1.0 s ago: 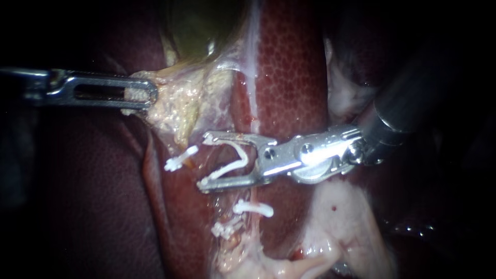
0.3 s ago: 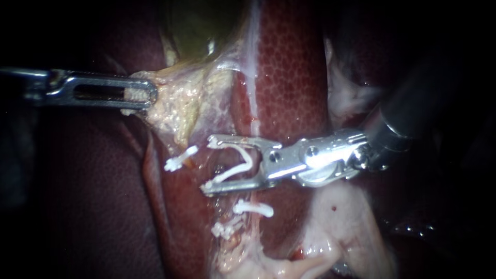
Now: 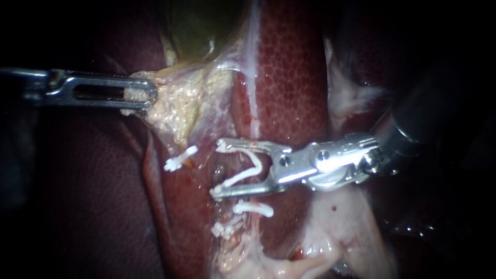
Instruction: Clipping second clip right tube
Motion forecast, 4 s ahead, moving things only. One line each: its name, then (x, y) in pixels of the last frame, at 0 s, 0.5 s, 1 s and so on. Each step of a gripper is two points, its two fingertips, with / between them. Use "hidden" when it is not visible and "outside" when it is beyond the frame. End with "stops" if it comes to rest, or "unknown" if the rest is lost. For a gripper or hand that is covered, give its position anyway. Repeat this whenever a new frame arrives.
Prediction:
white plastic clip: (243, 167) (282, 187) (298, 191) (290, 190) (279, 191) (264, 193) (253, 196) stops
right gripper: (217, 143)/(211, 195) (254, 164)/(254, 216) (273, 172)/(269, 212) (269, 178)/(262, 205) (259, 181)/(251, 204) (245, 183)/(238, 206) (233, 189)/(227, 207) (226, 193)/(224, 203) (226, 191)/(225, 199)

